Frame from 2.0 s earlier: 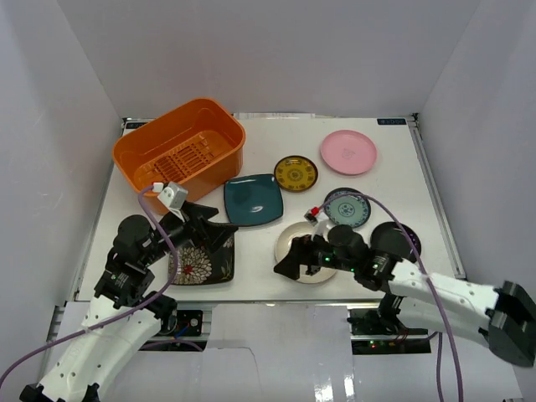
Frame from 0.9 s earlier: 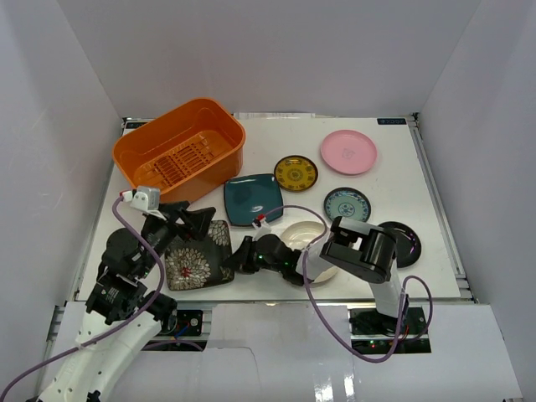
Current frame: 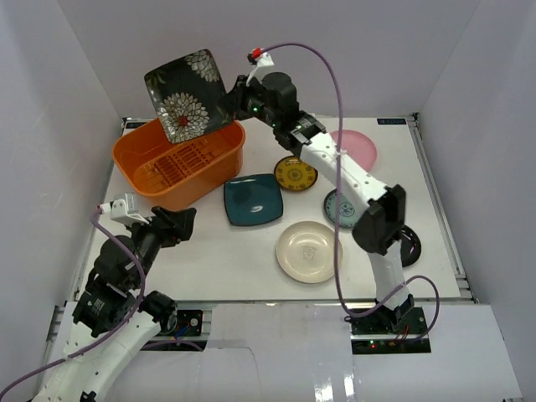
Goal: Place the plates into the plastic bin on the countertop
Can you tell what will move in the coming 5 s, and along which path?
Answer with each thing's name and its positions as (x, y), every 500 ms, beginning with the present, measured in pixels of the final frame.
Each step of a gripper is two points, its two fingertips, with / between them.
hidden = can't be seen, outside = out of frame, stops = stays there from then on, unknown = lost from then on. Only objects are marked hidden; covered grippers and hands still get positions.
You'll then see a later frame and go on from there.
black floral square plate: (189, 95) (189, 152) (193, 162) (196, 166) stops
teal square plate: (253, 200) (255, 201) (256, 202) (256, 202) (256, 205) (254, 201) (230, 143) (181, 163) (192, 169) (198, 165) (198, 165)
cream round plate: (308, 252) (308, 252) (308, 252) (308, 252) (310, 254) (316, 258) (315, 260) (315, 260) (314, 259) (306, 253) (295, 236)
robot's left gripper: (173, 212)/(195, 208) (209, 243)/(227, 237) (219, 248)/(237, 238) (228, 233)/(241, 223) (241, 213)/(241, 213) (231, 216)/(231, 216) (197, 144)/(197, 144) (166, 169)/(166, 169) (161, 170)/(175, 151) (210, 176)/(225, 174) (255, 240)/(269, 239)
robot's right gripper: (220, 101)/(221, 101) (211, 144)/(212, 144) (208, 145)/(219, 142) (215, 133)/(233, 127) (283, 220)/(291, 215) (322, 238)/(339, 240) (331, 250)/(349, 256) (335, 254)/(357, 261) (336, 256)/(347, 259) (336, 250)/(336, 250) (326, 234)/(326, 234)

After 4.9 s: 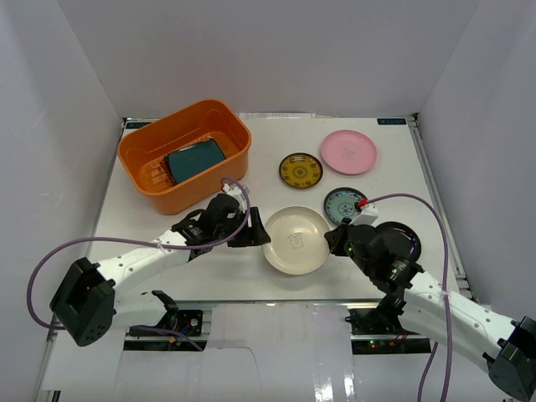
cream round plate: (296, 240) (285, 204) (228, 139) (193, 145) (196, 159) (197, 161) (197, 161) (197, 161) (197, 161) hidden hidden
pink round plate: (348, 152) (348, 152) (348, 152) (348, 152) (347, 153) (346, 153) (350, 154) (315, 177) (265, 140) (228, 137) (199, 158)
robot's left gripper: (252, 239)/(270, 239) (260, 226)/(260, 226) (198, 124)/(198, 124) (168, 162)/(168, 162) (162, 161)/(180, 146) (214, 190)/(233, 188) (228, 208)/(245, 207) (271, 190)/(288, 190) (267, 184)/(268, 184) (168, 133)/(168, 132) (168, 159)/(185, 143)
robot's right gripper: (327, 233)/(327, 233) (322, 220)/(333, 221) (370, 164)/(388, 174) (364, 170)/(369, 174) (378, 151)/(378, 151) (365, 159)/(381, 171) (376, 165)/(376, 165) (346, 189)/(346, 189) (330, 203)/(343, 204) (338, 216)/(354, 217) (347, 218)/(366, 223)

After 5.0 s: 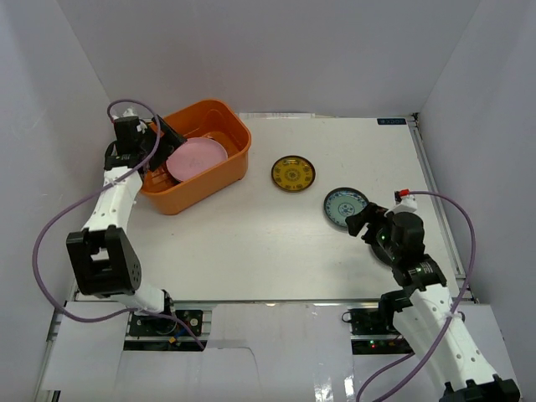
yellow patterned plate: (293, 173) (293, 173) (293, 173) (293, 173) (295, 174) (284, 155) (237, 121) (187, 153) (197, 160) (200, 159) (201, 159)
black round plate: (395, 244) (395, 244) (395, 244) (386, 233) (386, 222) (374, 198) (337, 168) (232, 151) (203, 149) (202, 157) (203, 159)
robot's left gripper: (168, 155)/(186, 139) (222, 167)/(244, 162) (260, 208)/(282, 202) (275, 198)/(295, 189) (279, 187)/(285, 184) (273, 189)/(273, 189) (191, 118)/(191, 118) (168, 168)/(171, 165) (146, 155)/(159, 140) (226, 195)/(240, 187) (303, 216)/(318, 212)
robot's right gripper: (347, 218)/(367, 224) (396, 213)/(414, 231) (411, 245)/(422, 269) (404, 247)/(404, 247) (407, 235)/(407, 235) (400, 210)/(400, 210) (365, 172)/(365, 172) (245, 136)/(245, 136) (219, 137)/(219, 137) (228, 137)/(236, 137) (347, 179)/(350, 179)

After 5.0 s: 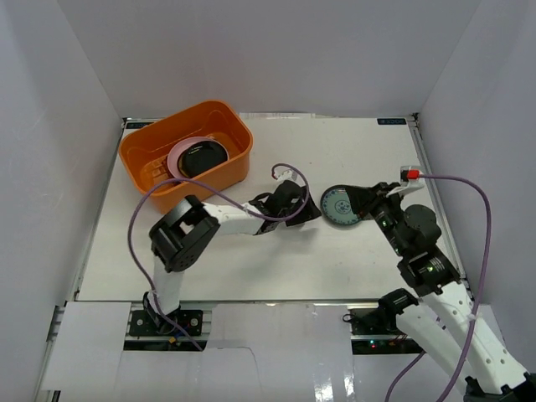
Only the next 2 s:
blue patterned plate: (343, 205) (341, 191) (291, 141) (196, 163) (197, 164)
robot's left gripper: (305, 216)/(319, 212) (328, 202)/(328, 202) (235, 111)/(235, 111) (171, 166)/(172, 166) (163, 160)/(179, 145)
robot's right gripper: (347, 185)/(351, 185) (349, 220)/(353, 220) (347, 227)/(350, 227) (336, 230)/(339, 230) (330, 228)/(345, 227)

